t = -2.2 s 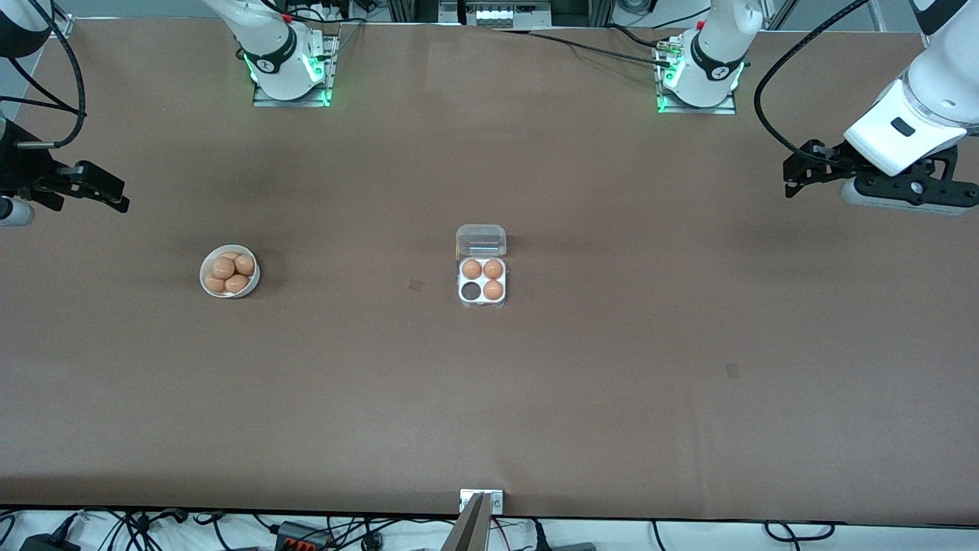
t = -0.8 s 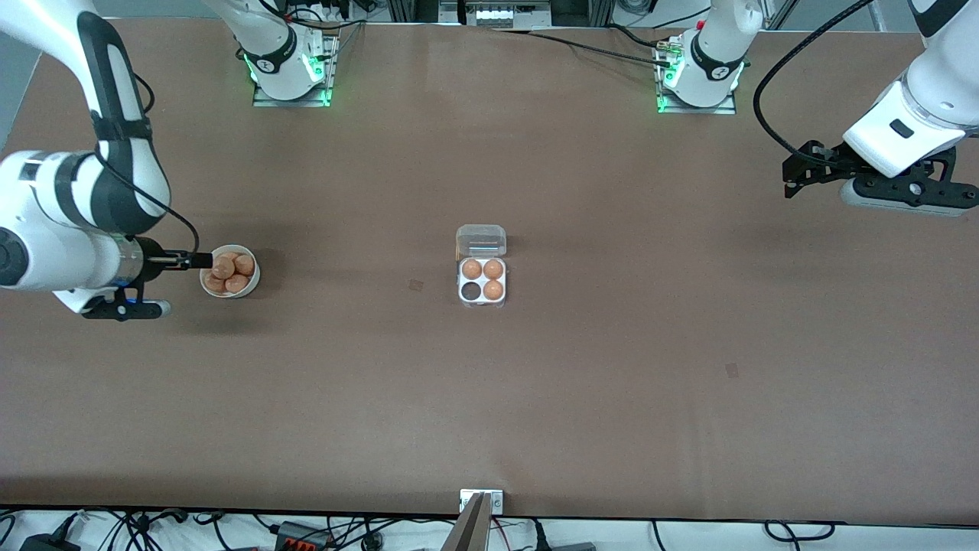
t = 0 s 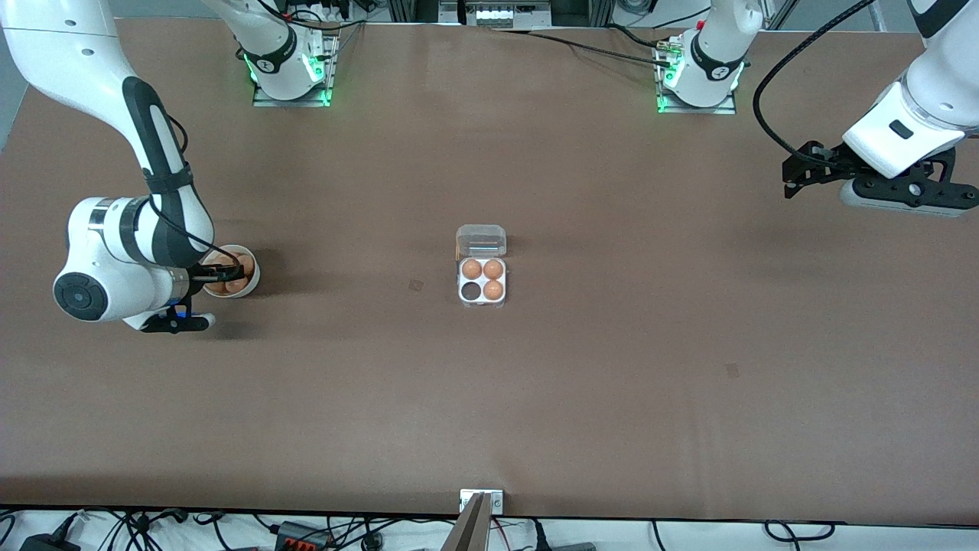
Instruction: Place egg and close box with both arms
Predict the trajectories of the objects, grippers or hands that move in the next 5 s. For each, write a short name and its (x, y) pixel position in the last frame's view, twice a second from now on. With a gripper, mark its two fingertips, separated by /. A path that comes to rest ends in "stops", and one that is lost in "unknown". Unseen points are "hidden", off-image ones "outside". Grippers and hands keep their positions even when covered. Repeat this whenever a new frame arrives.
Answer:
brown egg: (222, 268) (222, 268) (222, 268) (222, 268) (222, 268) (222, 268) (222, 268) (222, 268) (220, 269) (219, 269) (243, 284)
robot's right gripper: (197, 270)/(238, 269) (208, 269)/(236, 269) (212, 270)/(233, 269) (204, 273)/(217, 272) (202, 268)/(220, 267) (205, 268)/(225, 268) (199, 268)/(228, 267) (208, 266)/(236, 265) (214, 264)/(235, 264) (210, 269)/(230, 268) (240, 285)/(261, 281)

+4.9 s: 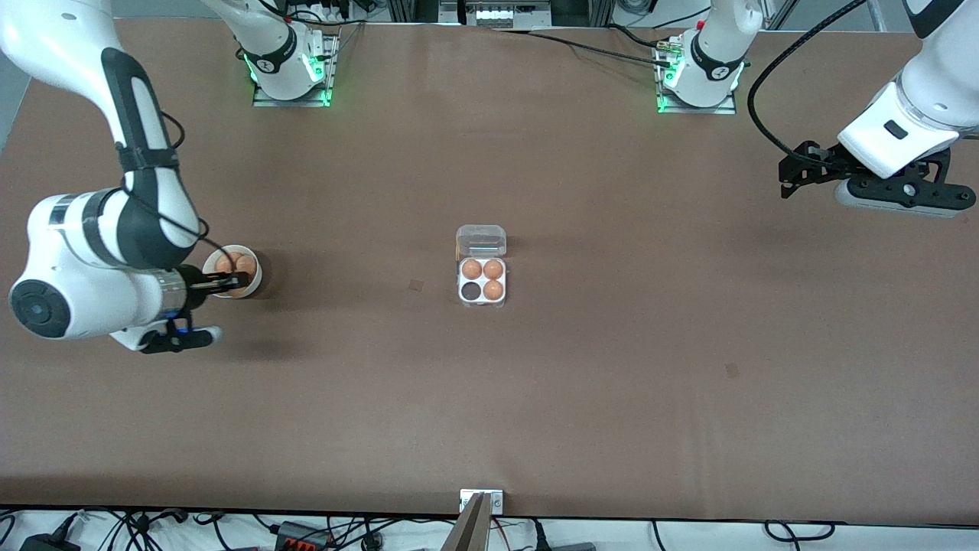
brown egg: (222, 280) (337, 299) (429, 305) (469, 296) stops
robot's left gripper: (785, 193)/(849, 201) (785, 193)/(849, 201) (785, 193)/(849, 201) (786, 194)/(849, 201) (786, 194)/(849, 201) (786, 194)/(849, 201) (786, 194)/(849, 201) (785, 194)/(849, 201) (783, 192)/(846, 199) (763, 185)/(821, 193) (772, 201)/(809, 206)
robot's right gripper: (222, 281)/(243, 278) (337, 304)/(359, 300) (427, 305)/(448, 304) (465, 290)/(485, 290) (466, 288)/(486, 290) (462, 290)/(482, 291) (449, 289)/(480, 291) (377, 288)/(425, 292) (235, 275)/(292, 279) (111, 265)/(170, 275) (38, 240)/(100, 243)

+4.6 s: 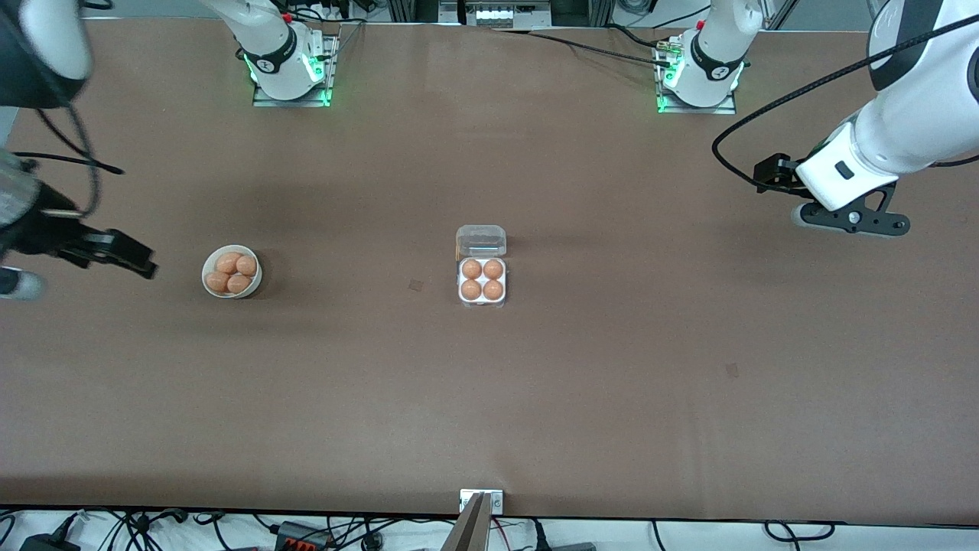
clear plastic egg box lid: (480, 240) (480, 240) (480, 240) (480, 240) (480, 240) (480, 240) (481, 259) (482, 278) stops
robot's left gripper: (762, 187)/(820, 195) (773, 202)/(805, 206) (722, 173)/(723, 173) (617, 168)/(617, 168) (547, 169)/(548, 169) (503, 185)/(503, 185) (491, 225)/(492, 225) (490, 258)/(491, 258) (500, 276)/(501, 276) (558, 297)/(559, 297) (616, 302)/(621, 305)
robot's right gripper: (93, 262)/(152, 272) (42, 236)/(104, 239) (62, 208)/(121, 210) (56, 205)/(116, 208) (59, 200)/(119, 203) stops

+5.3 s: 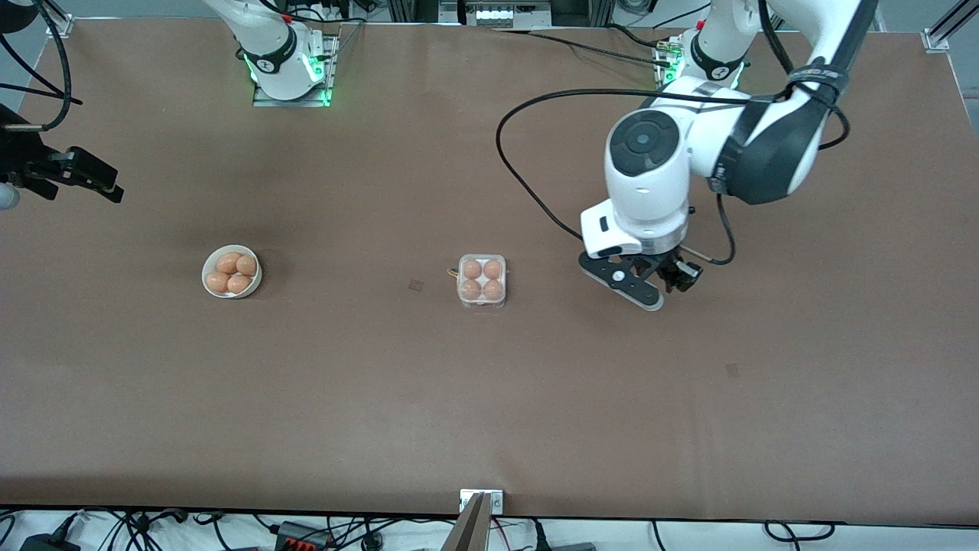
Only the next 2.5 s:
robot's left gripper: (643, 275)/(667, 288) (683, 245)/(738, 266) (707, 232)/(767, 240) (797, 221)/(859, 229) (802, 207)/(864, 216) (798, 205)/(861, 214)

